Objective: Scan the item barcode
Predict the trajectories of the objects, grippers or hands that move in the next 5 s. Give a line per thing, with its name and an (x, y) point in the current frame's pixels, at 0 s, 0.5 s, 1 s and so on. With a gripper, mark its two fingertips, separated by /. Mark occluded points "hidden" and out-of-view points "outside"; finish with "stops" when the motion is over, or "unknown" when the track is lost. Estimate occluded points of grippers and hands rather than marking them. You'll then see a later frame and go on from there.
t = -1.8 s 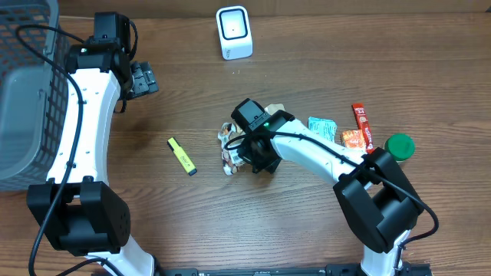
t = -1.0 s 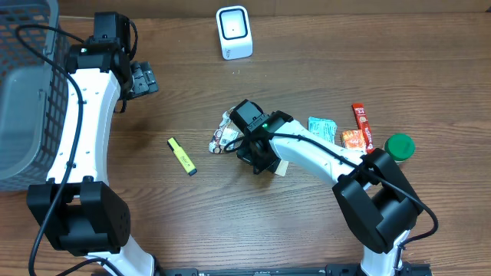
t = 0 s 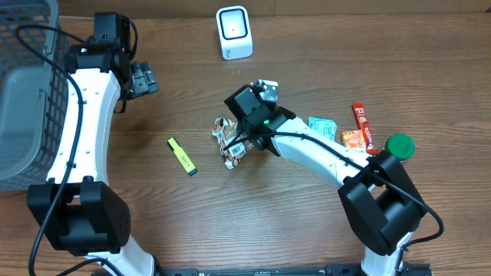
beige and brown snack pouch: (245, 137) (245, 136) (255, 133) (259, 132) (259, 132) (255, 132) (252, 135) (252, 136) (251, 136) (249, 137) (246, 139)
robot's right gripper: (257, 118)/(259, 118) (263, 108)/(265, 108) (266, 126)/(277, 127) (272, 127)/(297, 128) (262, 138)/(287, 137) (263, 136)/(280, 135) (267, 142)/(275, 141) (259, 140)/(279, 139) (255, 135)/(288, 133) (257, 138)/(283, 137) (258, 139)/(280, 138)

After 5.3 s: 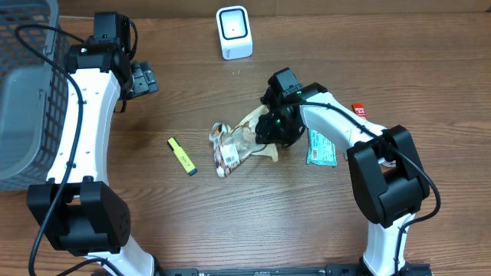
beige and brown snack pouch: (245, 140) (236, 134) (232, 90) (230, 38) (232, 6) (239, 6) (246, 6) (236, 14) (233, 31) (274, 111) (285, 134)
robot's right gripper: (258, 141)/(269, 141) (255, 136)/(261, 135) (248, 90)/(255, 88) (255, 3)/outside outside outside (243, 6)/(250, 3) (232, 28)/(237, 24) (240, 26)/(246, 22) (295, 113)/(301, 110) (304, 133)/(314, 125)

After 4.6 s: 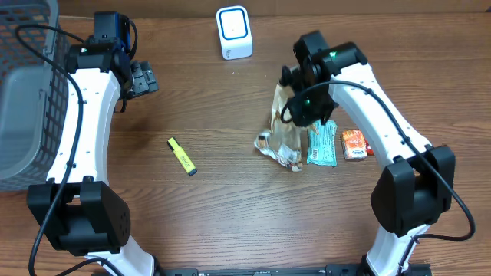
beige and brown snack pouch: (284, 130) (285, 135) (294, 140) (307, 146) (321, 151) (319, 149) stops
teal packet: (322, 142) (322, 142) (326, 142) (333, 142) (339, 143) stops
red stick sachet: (364, 129) (364, 129) (368, 128) (375, 128) (381, 127) (383, 128) stops
robot's right gripper: (299, 123)/(304, 120) (303, 130)/(321, 117) (274, 112)/(294, 112) (266, 134)/(286, 135) (291, 145)/(312, 144) (187, 149)/(204, 141) (178, 164)/(194, 155) (187, 170)/(198, 163) (192, 172)/(202, 166) stops

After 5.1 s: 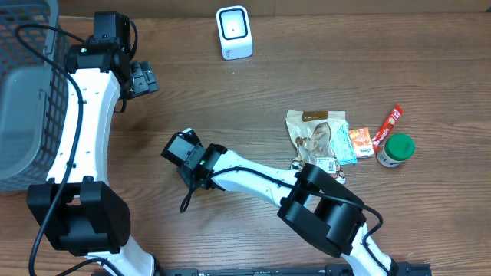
yellow highlighter: hidden (202, 144) (210, 146) (215, 137) (217, 140) (218, 142) (219, 144) (217, 136) (215, 129) (212, 122) (209, 118)
robot's left gripper: (103, 99)/(142, 86) (103, 99)/(142, 86) (103, 99)/(142, 86) (103, 99)/(142, 86) (103, 99)/(142, 86) (103, 99)/(142, 86) (106, 101)/(145, 88) (177, 115)/(202, 102) (202, 114)/(215, 108) (199, 109)/(209, 105) (200, 103)/(204, 102)
robot's right gripper: (196, 170)/(201, 167) (217, 158)/(222, 156) (228, 160)/(230, 160) (235, 153)/(234, 154) (235, 155)/(235, 155) (240, 160)/(241, 159) (238, 158)/(239, 158) (233, 151)/(233, 151) (229, 142)/(229, 142) (225, 134)/(226, 134) (224, 130)/(225, 131)

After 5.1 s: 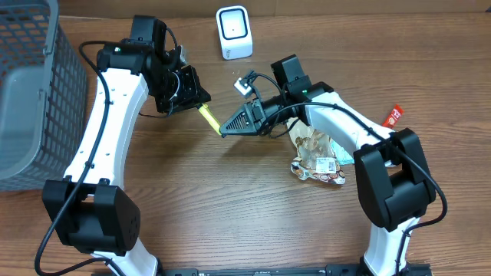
yellow highlighter: (209, 117) (211, 120) (197, 136) (179, 154) (179, 157) (180, 158) (182, 155) (184, 152) (187, 150) stops
robot's left gripper: (202, 102)/(203, 101) (210, 100)/(210, 100) (193, 113)/(193, 113) (168, 137)/(169, 137) (169, 146)/(169, 146) (171, 145)/(171, 145) (175, 144)/(175, 144) (177, 142)/(177, 142) (179, 142)/(179, 142) (183, 140)/(183, 140) (177, 138)/(177, 138)
robot's right gripper: (223, 131)/(224, 132) (223, 128)/(226, 128) (224, 129)/(233, 131) (212, 147)/(228, 143) (188, 167)/(205, 154) (187, 164)/(203, 153) (184, 167)/(199, 156) (186, 166)/(199, 158) (186, 166)/(200, 158) (186, 167)/(199, 160) (190, 167)/(203, 160)

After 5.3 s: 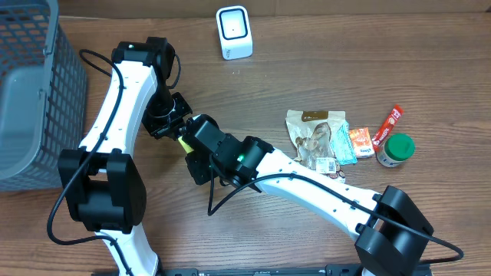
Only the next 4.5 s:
yellow highlighter: (188, 147) (188, 147) (187, 141) (183, 130) (182, 113) (183, 108) (183, 94) (185, 89) (194, 74) (196, 67)
robot's left gripper: (177, 138)/(177, 138) (177, 138)/(177, 138) (165, 143)/(191, 128) (163, 130)/(184, 112) (189, 103)/(196, 90) (192, 91)/(193, 89) (193, 72)/(193, 68) (193, 68)/(193, 67) (196, 75)/(194, 64) (202, 75)/(200, 65)
robot's right gripper: (192, 166)/(201, 161) (193, 165)/(200, 162) (194, 165)/(198, 163) (195, 147)/(197, 147) (189, 126)/(191, 126) (190, 123)/(191, 124) (188, 108)/(190, 109) (192, 104)/(194, 105) (199, 90)/(201, 91) (200, 85)/(202, 86)

